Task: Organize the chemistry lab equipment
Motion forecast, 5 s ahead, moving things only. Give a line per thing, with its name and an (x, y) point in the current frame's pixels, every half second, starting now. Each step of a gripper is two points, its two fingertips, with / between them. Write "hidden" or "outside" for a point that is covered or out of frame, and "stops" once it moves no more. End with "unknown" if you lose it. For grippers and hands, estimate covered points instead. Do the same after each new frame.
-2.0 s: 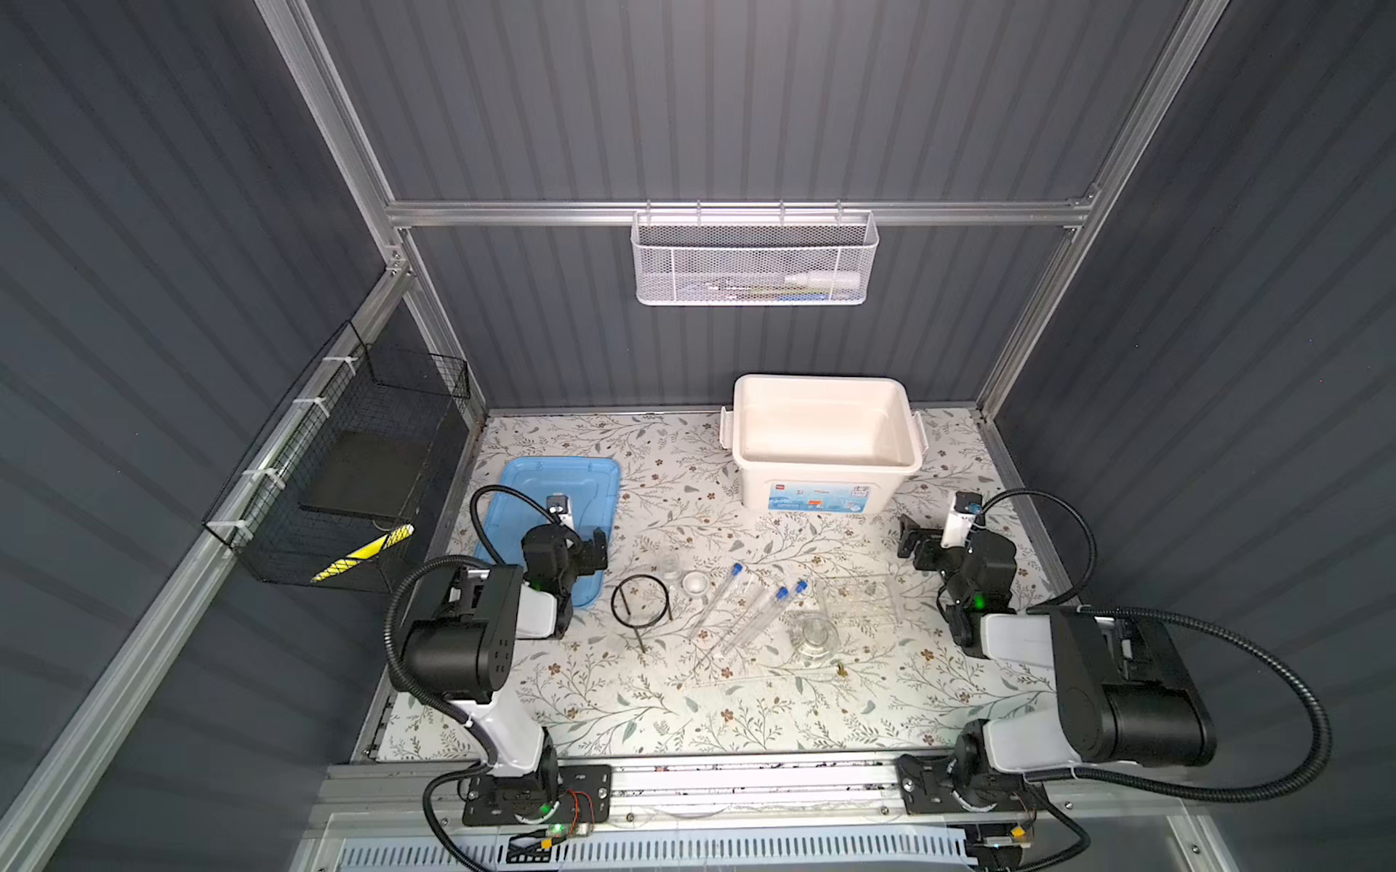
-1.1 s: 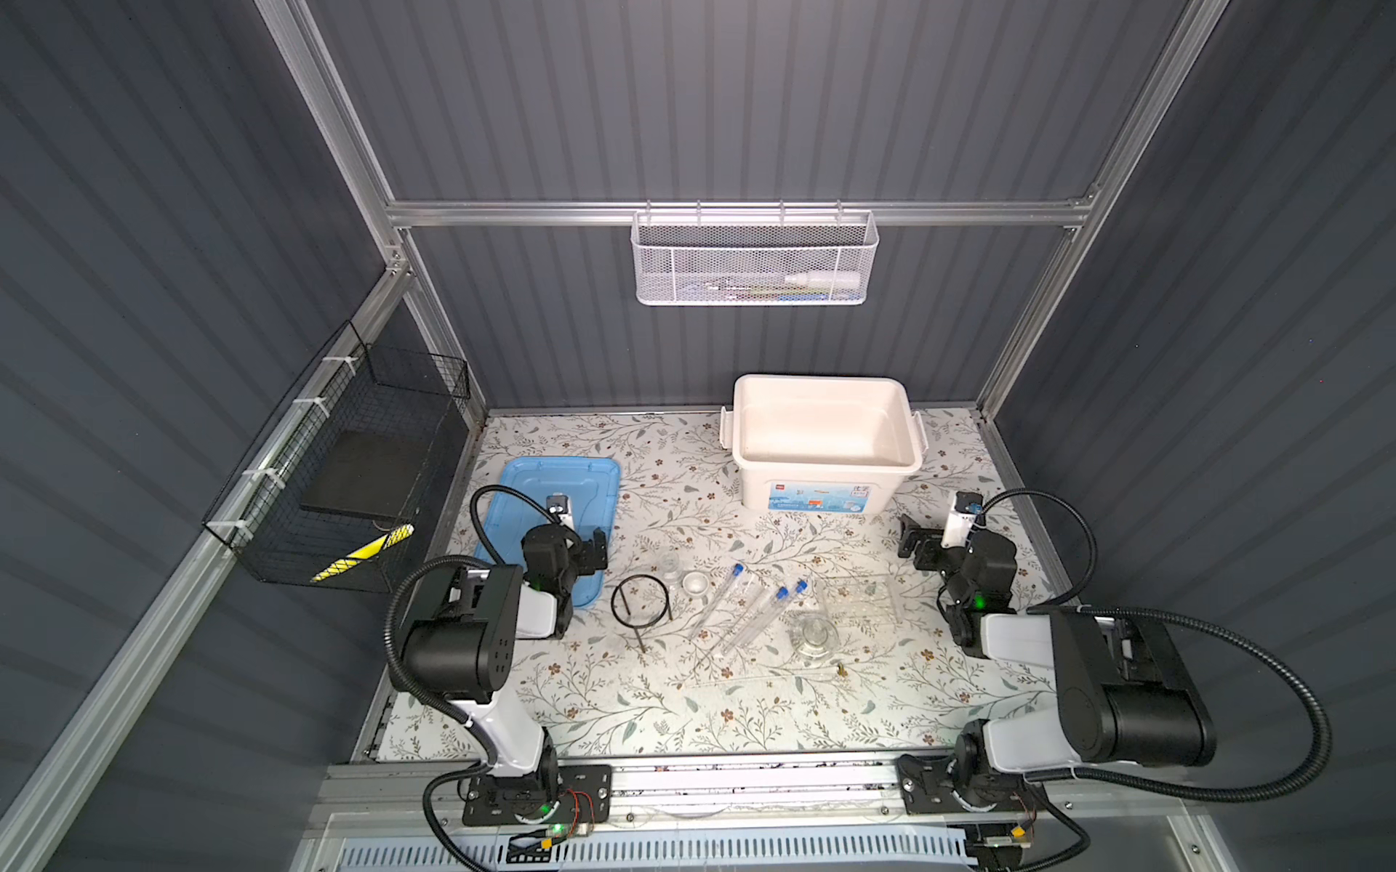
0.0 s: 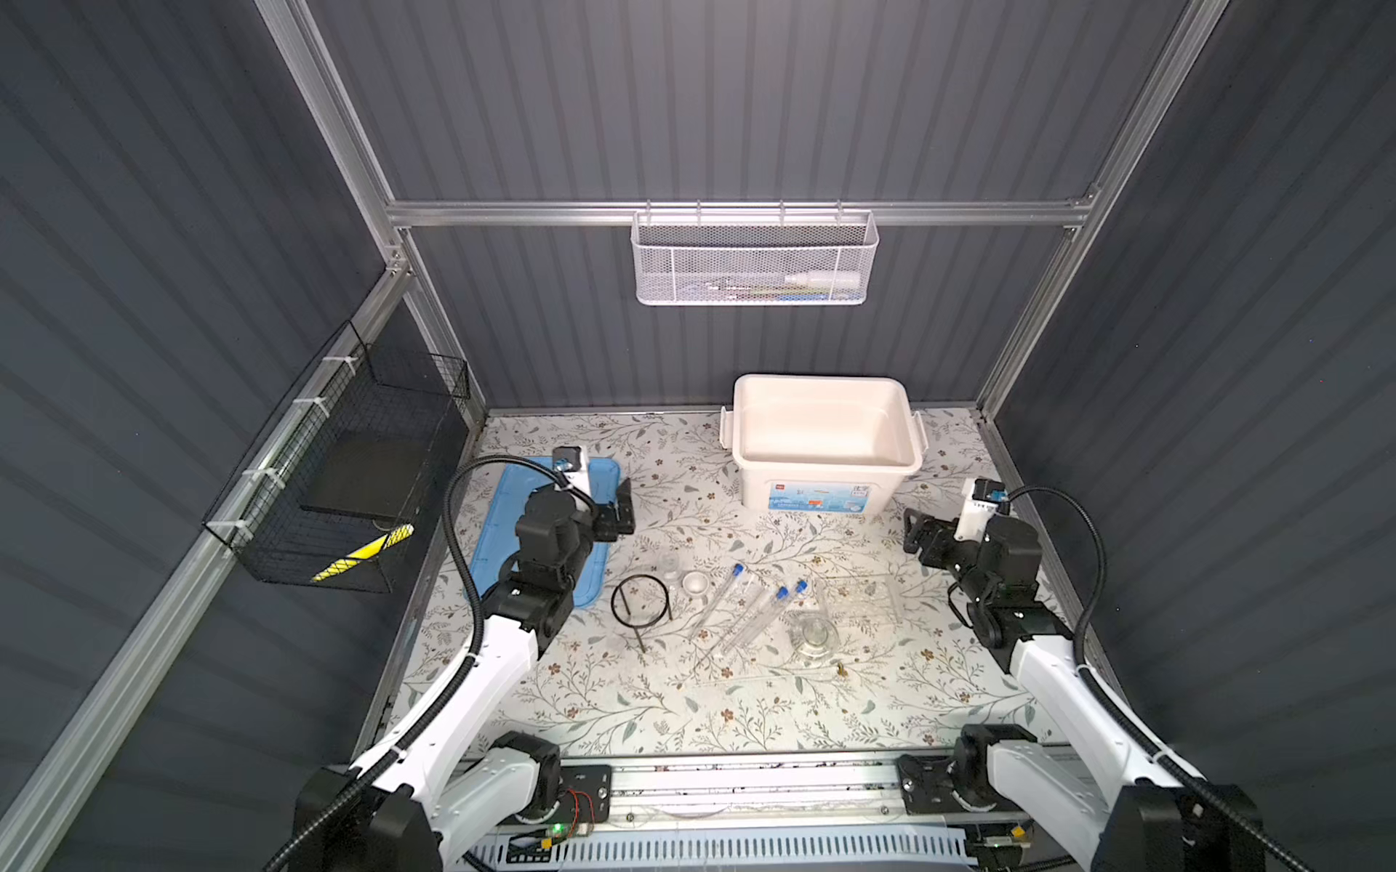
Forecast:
left gripper: (624, 480)/(628, 499) (714, 530)/(728, 542) (729, 557)/(749, 568) (725, 575)/(747, 586) (718, 584)/(740, 595) (714, 588)/(735, 599) (712, 591)/(732, 602) stops
right gripper: (907, 510)/(905, 547) (890, 518)/(890, 555) (886, 522)/(886, 559) (883, 525)/(884, 562) (879, 525)/(881, 561) (876, 526)/(879, 561) (876, 527)/(878, 561) (875, 527)/(877, 562) (870, 528)/(872, 562) (857, 530)/(862, 565) (846, 532)/(853, 565)

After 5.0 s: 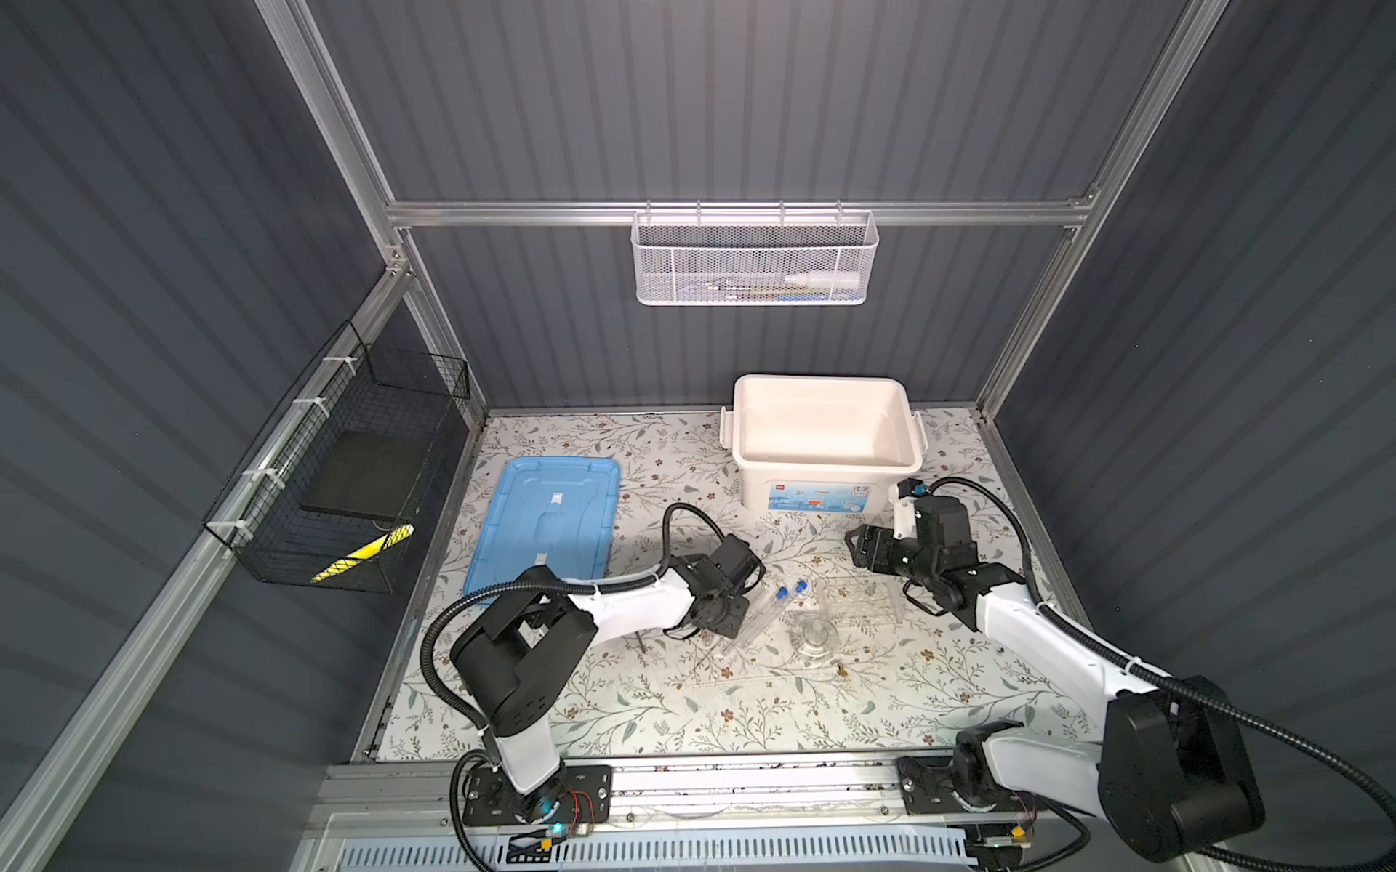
blue-capped test tube: hidden hidden (749, 558) (760, 549) (764, 547) (768, 546) (770, 545) (773, 545) (781, 548) (800, 552) (816, 556)
left gripper: (715, 597)/(722, 602) (722, 588)/(728, 592) (740, 565)/(747, 569) (753, 556)/(760, 560) (756, 555)/(763, 559) (759, 554)/(766, 559) (761, 554)/(769, 559) (759, 554)/(773, 562) stops
right gripper: (846, 532)/(853, 565) (828, 528)/(838, 557) (796, 519)/(811, 542) (777, 521)/(789, 540) (777, 521)/(787, 537) (777, 521)/(784, 534) (777, 521)/(783, 532) (780, 523)/(784, 532) (791, 522)/(795, 530) (818, 514)/(822, 523) (826, 524)/(832, 530)

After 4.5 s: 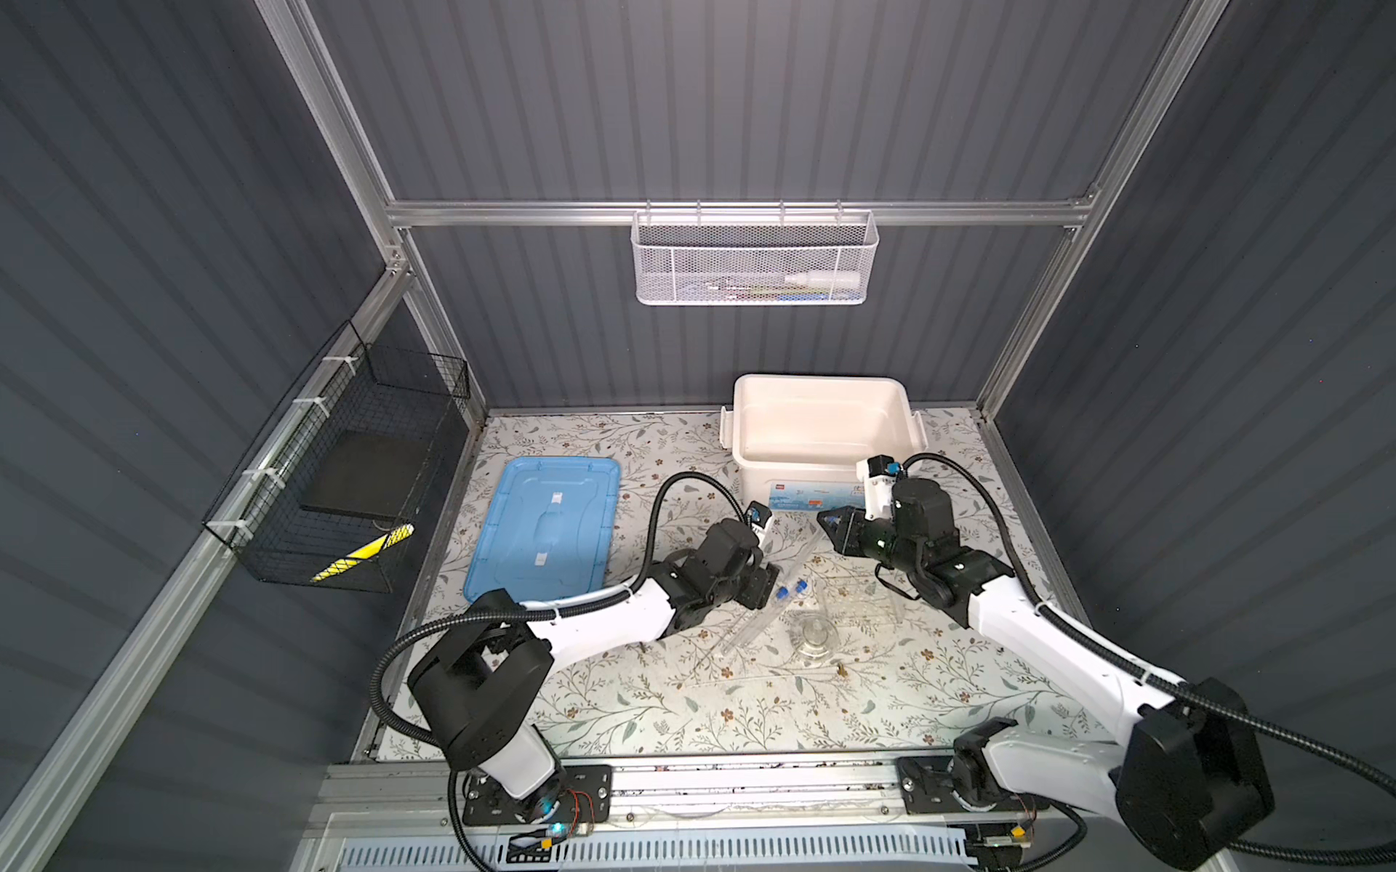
blue-capped test tube: (800, 552) (816, 556) (831, 561) (838, 566) stops
left gripper: (759, 556)/(779, 569) (759, 556)/(779, 569) (759, 556)/(779, 569) (759, 556)/(779, 569) (757, 558)/(777, 571) (757, 558)/(777, 571) (756, 560)/(777, 573) (755, 562)/(777, 576) (753, 567)/(774, 580) (743, 587)/(763, 600) (739, 602)/(758, 615)
right gripper: (818, 514)/(822, 523) (826, 524)/(832, 530) (834, 533)/(842, 536) (838, 538)/(846, 540) (836, 542)/(845, 544) (839, 546)/(848, 548) (841, 549)/(850, 551) (842, 552)/(853, 554) (833, 549)/(859, 556) (832, 539)/(855, 557) (837, 533)/(849, 564)

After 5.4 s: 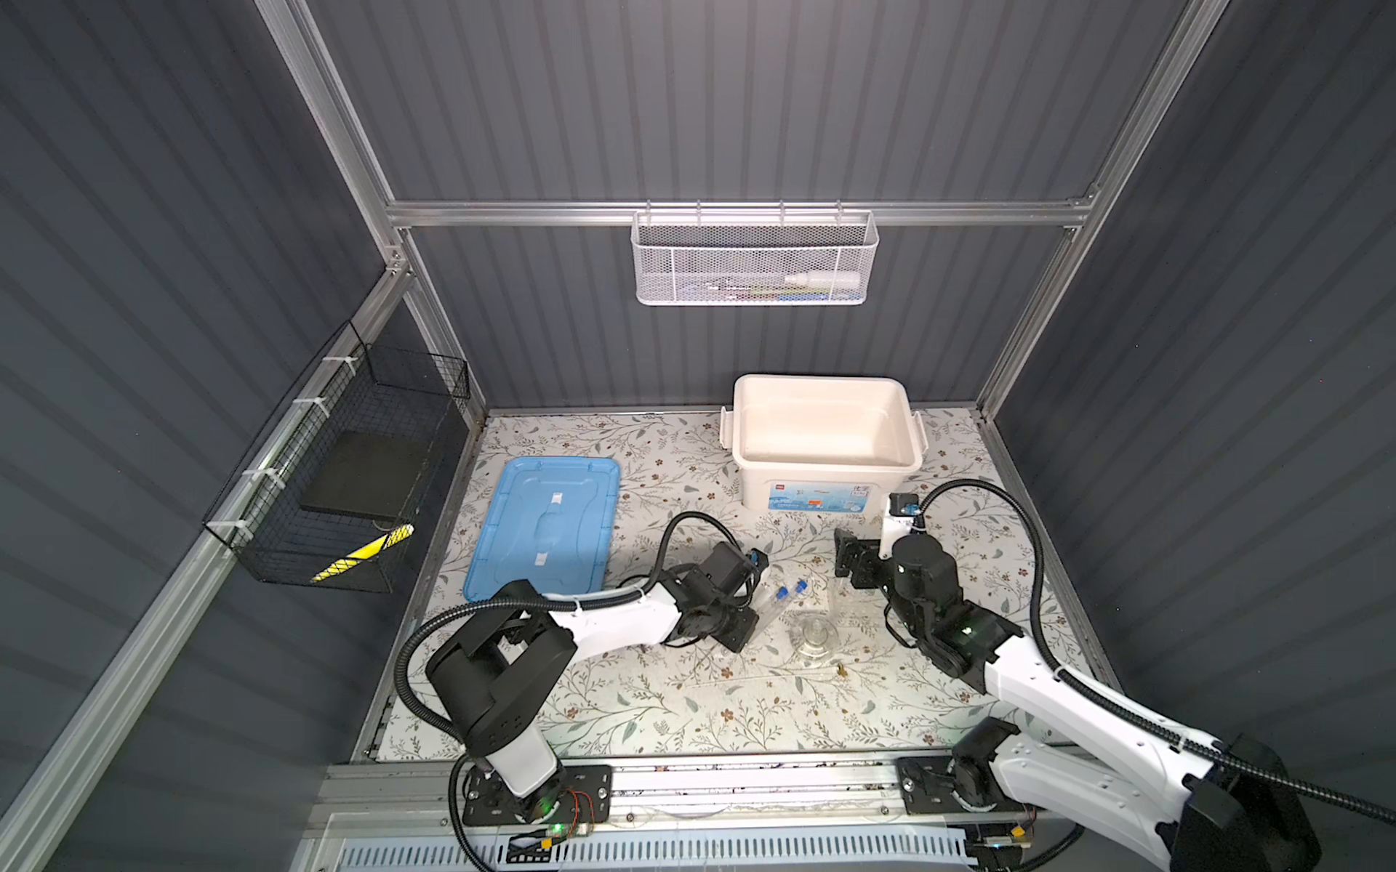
blue-capped test tube: (748, 623) (748, 623) (746, 621) (744, 618) (744, 616) (747, 607) (763, 580) (777, 559) (784, 550) (790, 540) (792, 538)
left gripper: (737, 610)/(757, 623) (737, 613)/(757, 626) (739, 615)/(750, 623) (739, 615)/(747, 620) (739, 613)/(746, 618) (744, 604)/(751, 609) (757, 583)/(764, 587) (768, 566)/(774, 570) (774, 557)/(780, 563) (780, 549)/(786, 555) (781, 547)/(787, 554)
right gripper: (835, 530)/(846, 567) (835, 530)/(846, 567) (835, 532)/(846, 567) (837, 532)/(846, 567) (838, 532)/(846, 567) (838, 529)/(845, 565) (831, 506)/(842, 542) (824, 493)/(838, 525) (819, 498)/(833, 523) stops

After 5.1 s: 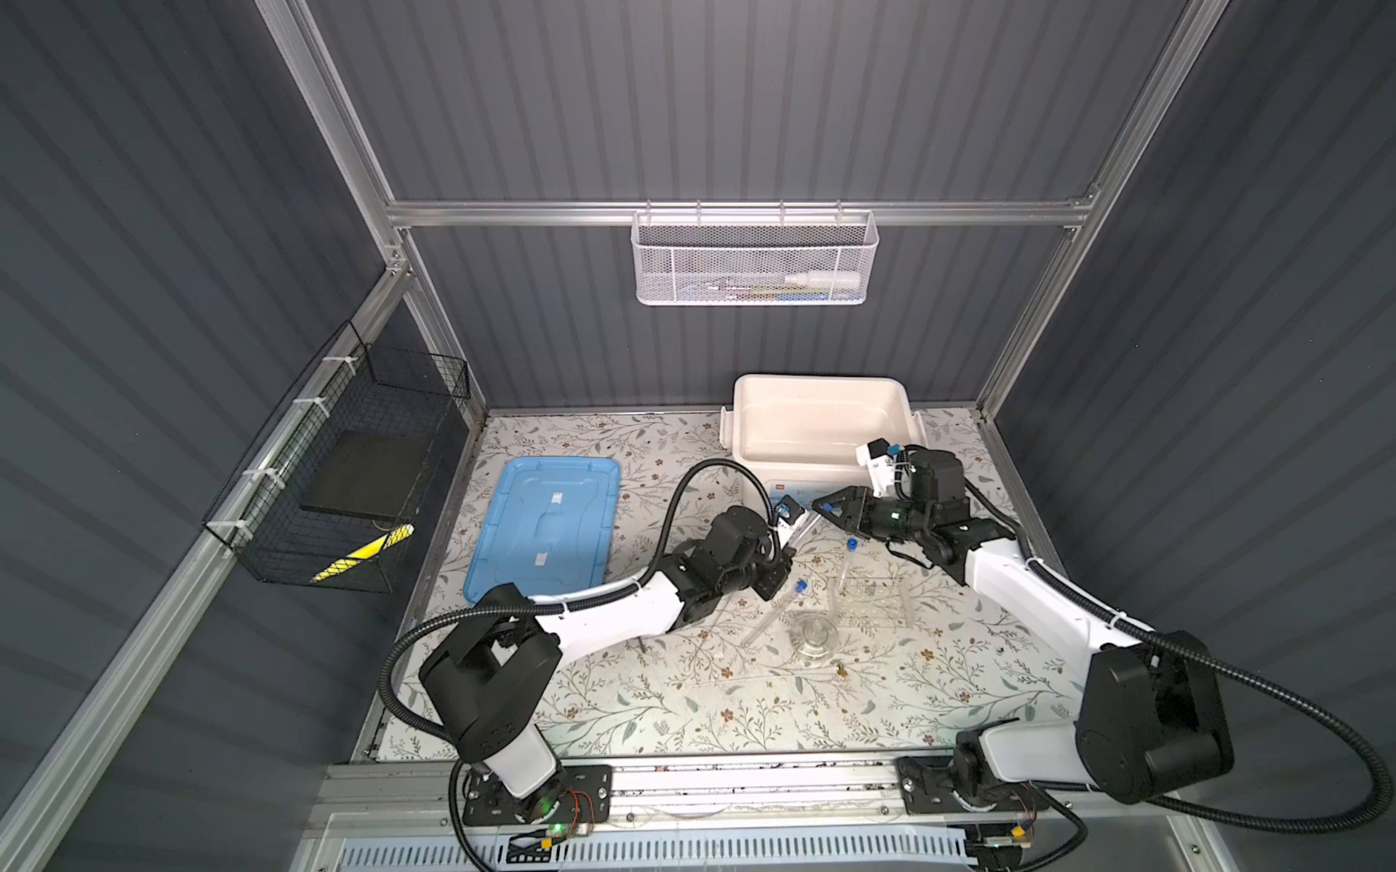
blue-capped test tube: (792, 538) (794, 538) (798, 536) (827, 533) (866, 535) (888, 551) (876, 565) (873, 568) stops
right gripper: (811, 506)/(822, 517) (814, 508)/(820, 517) (818, 506)/(824, 514) (840, 495)/(846, 504) (873, 497)/(880, 504) (893, 515)/(901, 520) (883, 528)/(892, 533) (880, 533)/(888, 538) (878, 538)/(886, 543) stops

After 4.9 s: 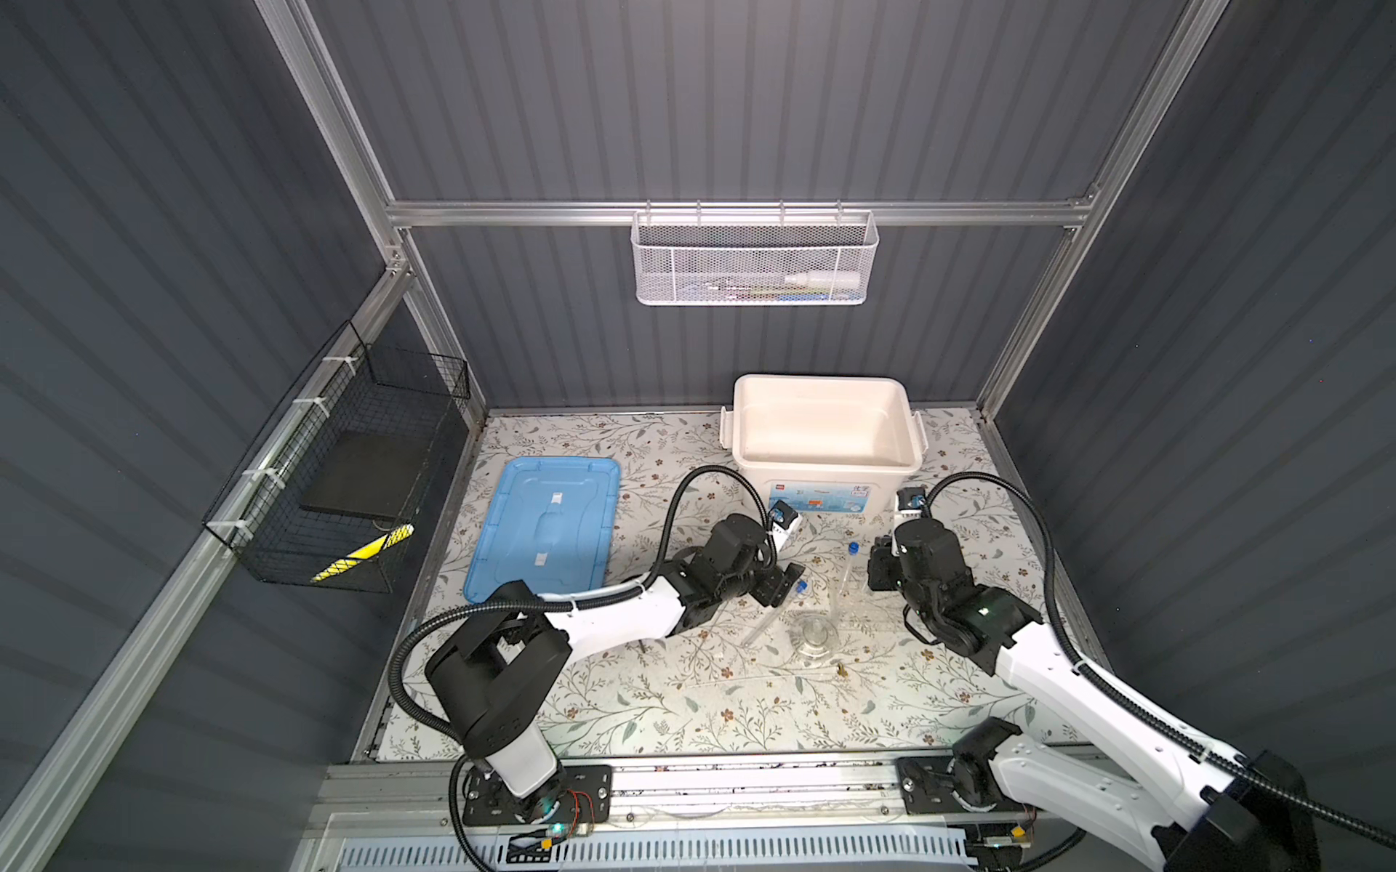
blue-capped test tube: (770, 617) (770, 617) (770, 617) (770, 617) (770, 617) (770, 617) (770, 616) (768, 614) (768, 611) (770, 599) (781, 573)
left gripper: (774, 547)/(805, 567) (774, 547)/(805, 567) (774, 550)/(805, 570) (770, 561)/(798, 579) (765, 576)/(791, 592) (758, 597)/(782, 613) (760, 608)/(782, 622) (764, 608)/(775, 617) (766, 606)/(772, 613) (767, 596)/(773, 602) (773, 576)/(779, 583)
right gripper: (875, 545)/(883, 549) (872, 547)/(883, 552) (868, 547)/(890, 554) (864, 542)/(886, 555) (865, 537)/(883, 559) (873, 532)/(882, 566) (877, 532)/(881, 571) (880, 532)/(881, 571) (879, 530)/(881, 569) (869, 521)/(877, 559) (852, 510)/(867, 544)

